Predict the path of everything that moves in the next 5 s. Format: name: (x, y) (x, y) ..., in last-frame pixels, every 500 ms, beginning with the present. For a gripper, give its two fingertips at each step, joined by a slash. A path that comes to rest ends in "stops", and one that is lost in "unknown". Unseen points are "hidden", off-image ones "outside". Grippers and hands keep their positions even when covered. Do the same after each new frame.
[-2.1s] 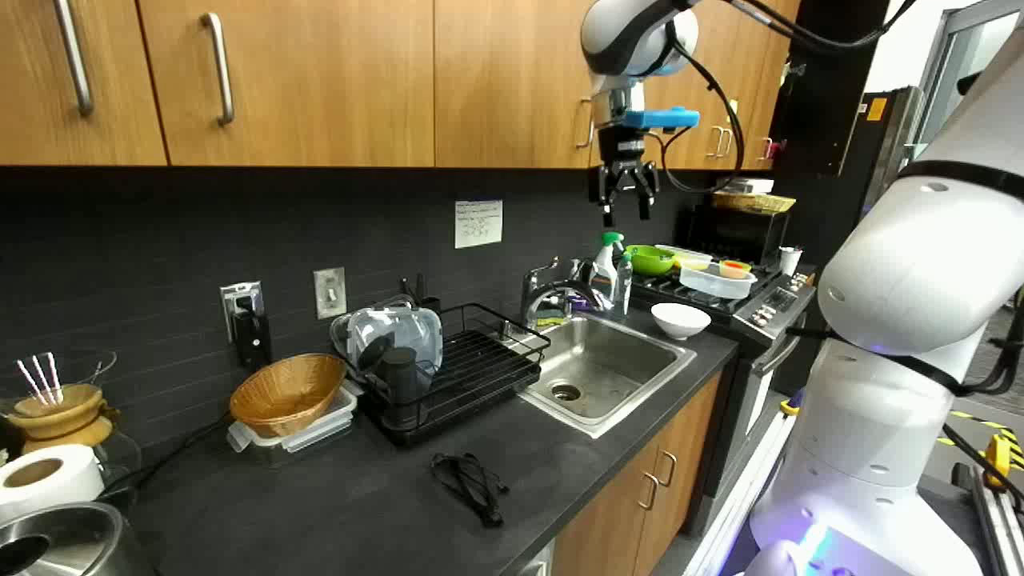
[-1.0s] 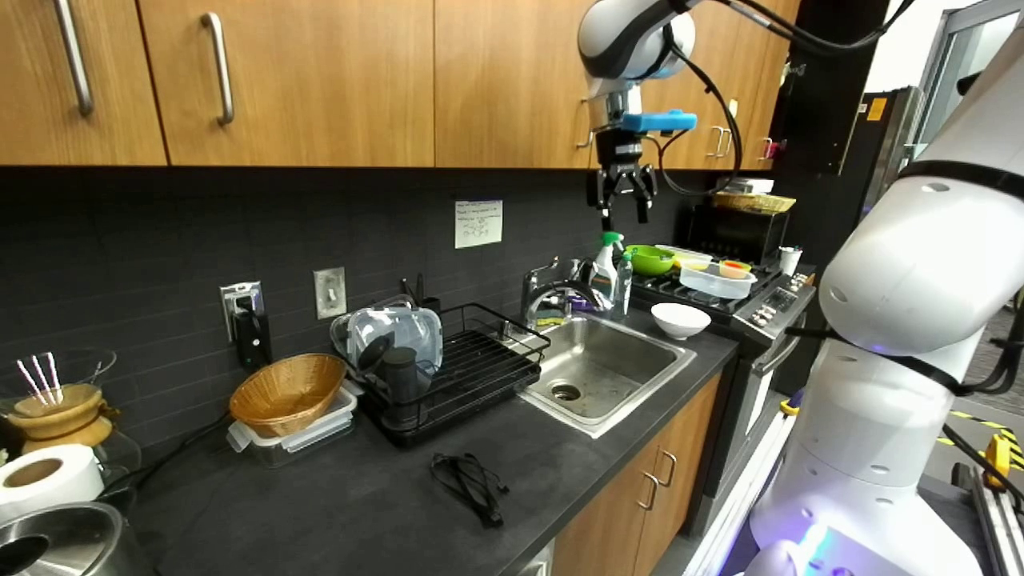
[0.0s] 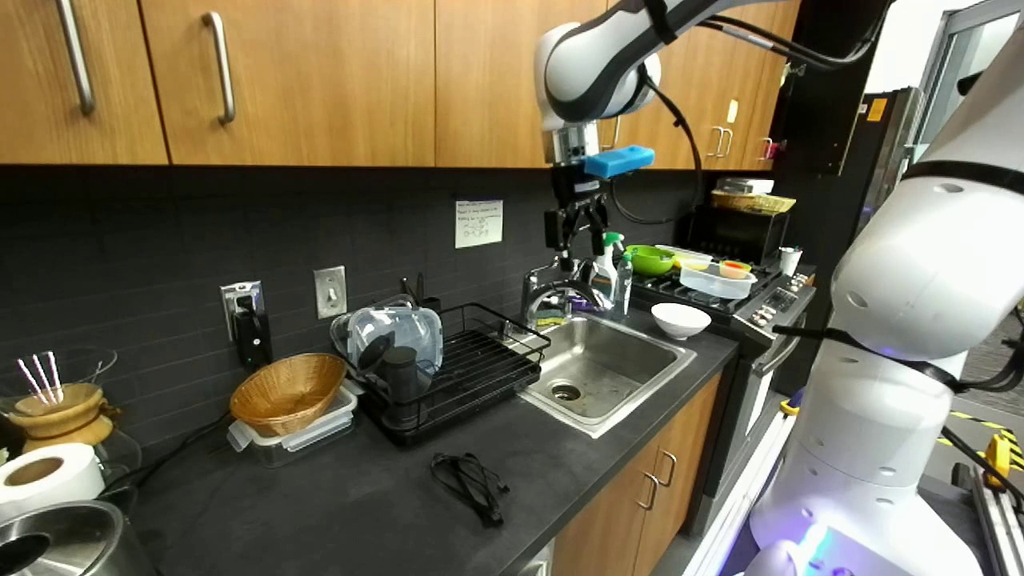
gripper: (597, 255)/(568, 270) (554, 273)/(527, 292) (537, 314)/(512, 336) (521, 348)/(497, 373) (478, 365)/(450, 392) (476, 395)/(441, 418) (482, 401)/(446, 423) (488, 418)/(450, 435) (499, 428)/(461, 441) (517, 430)/(481, 441) (512, 419)/(478, 431)

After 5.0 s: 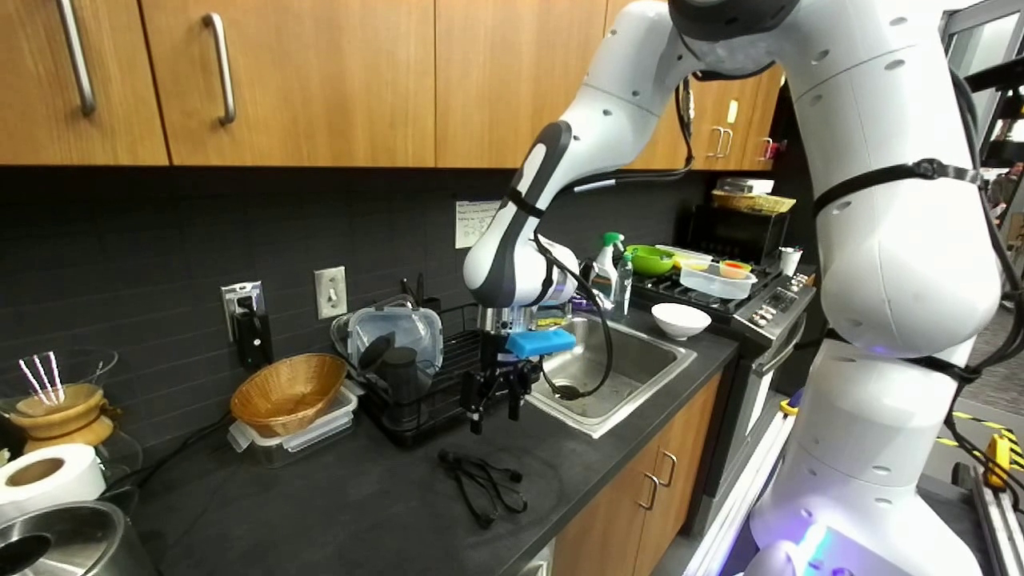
gripper: (512, 419)/(478, 431) (510, 417)/(476, 429) (516, 417)/(482, 430) (511, 427)/(478, 439) (499, 447)/(465, 462) (504, 459)/(471, 474) (504, 459)/(488, 466) (496, 462)/(494, 463) stops

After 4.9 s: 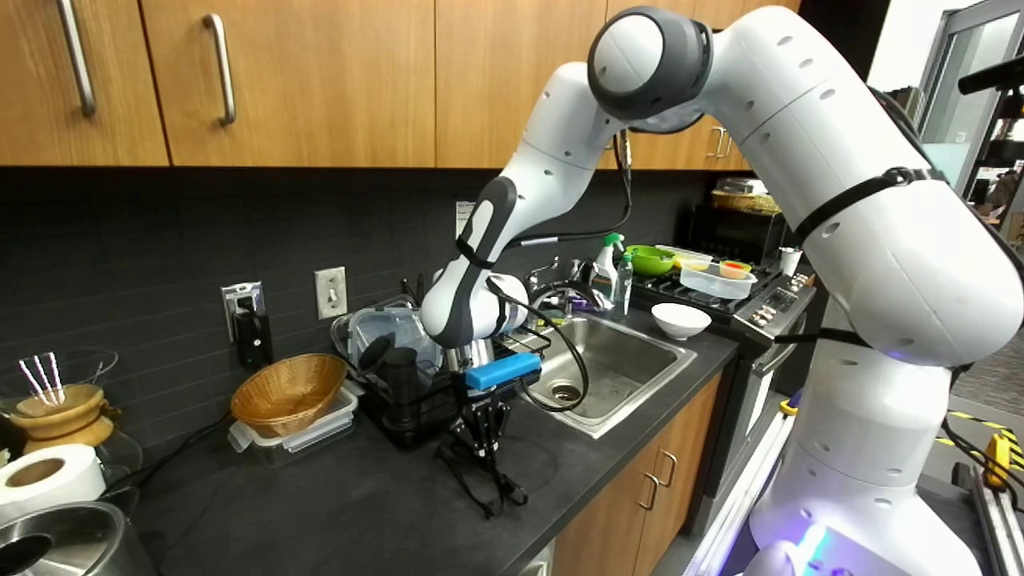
gripper: (491, 463)/(489, 465) (495, 452)/(493, 453) (499, 447)/(497, 448) (499, 446)/(492, 450) (506, 437)/(482, 452) (518, 421)/(486, 444) (517, 420)/(487, 444) (511, 427)/(491, 444) stops

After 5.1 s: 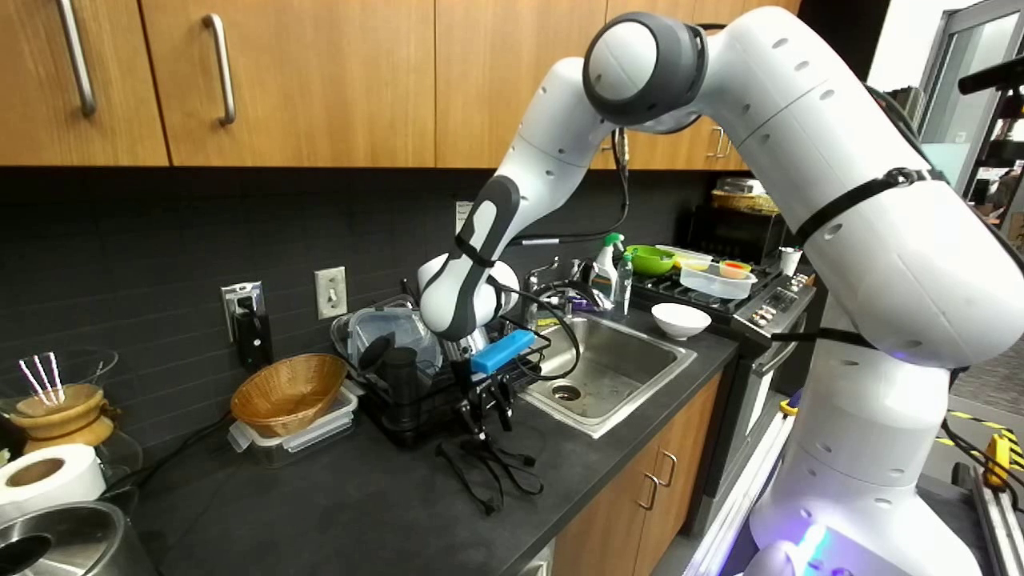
black cable: (490, 472) (490, 472) (490, 472) (488, 470) (487, 467) (488, 464) (492, 458) (497, 453) (498, 449) stops
gripper: (508, 429)/(490, 446) (507, 438)/(497, 448) (507, 441)/(499, 450) (503, 445)/(503, 446) (504, 445)/(503, 446) (509, 446)/(509, 447) (522, 441)/(522, 442) (530, 421)/(530, 421) (529, 416)/(528, 417) (535, 412)/(534, 413) (544, 407)/(543, 408)

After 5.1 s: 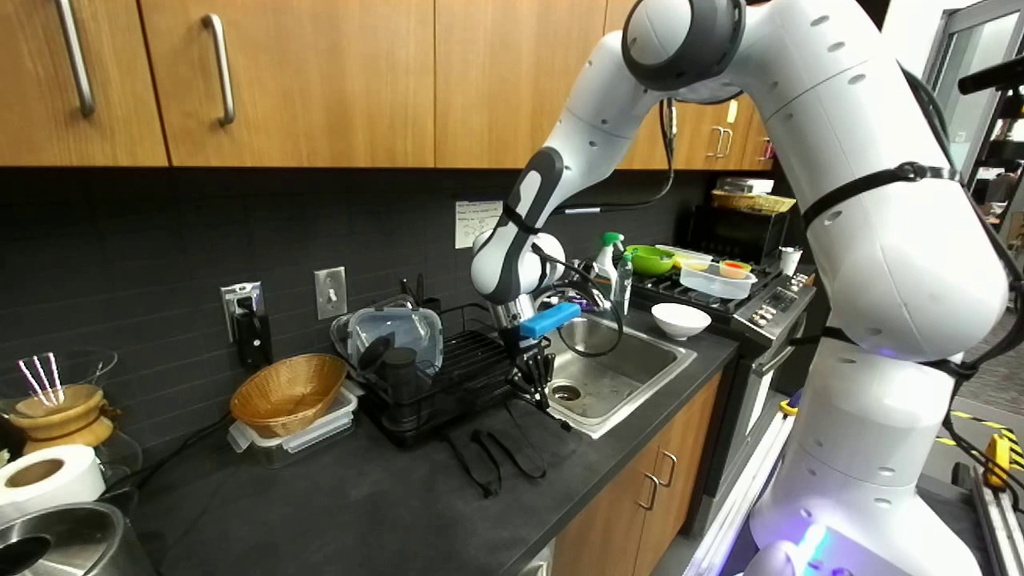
gripper: (544, 407)/(544, 407) (548, 403)/(548, 403) (550, 402)/(549, 402) (553, 406)/(553, 406) (564, 400)/(563, 401) (571, 387)/(567, 392) (569, 380)/(557, 398) (569, 379)/(556, 399) (569, 377)/(555, 399) (576, 375)/(559, 399) (553, 384)/(537, 409)

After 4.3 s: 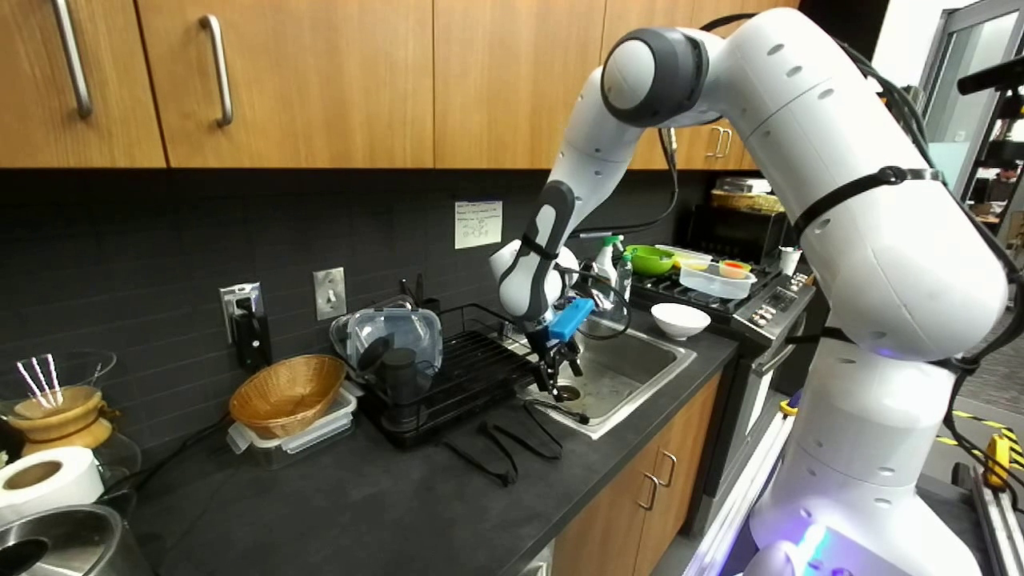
gripper: (578, 375)/(562, 398) (562, 379)/(546, 403) (546, 389)/(531, 415) (528, 400)/(517, 430) (506, 411)/(499, 444) (494, 415)/(491, 451) (481, 420)/(480, 458) (476, 423)/(476, 461) (475, 430)/(479, 466) stops

